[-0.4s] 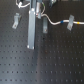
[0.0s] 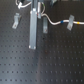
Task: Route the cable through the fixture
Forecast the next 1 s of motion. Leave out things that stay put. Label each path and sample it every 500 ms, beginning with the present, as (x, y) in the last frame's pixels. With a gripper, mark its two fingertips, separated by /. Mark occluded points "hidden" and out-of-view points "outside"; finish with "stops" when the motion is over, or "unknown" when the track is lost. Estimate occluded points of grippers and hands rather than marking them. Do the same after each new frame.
white cable with colored bands: (55, 24) (55, 24) (55, 20)
robot gripper: (40, 18)/(40, 16) (39, 18)/(39, 16) (37, 18)/(38, 15)

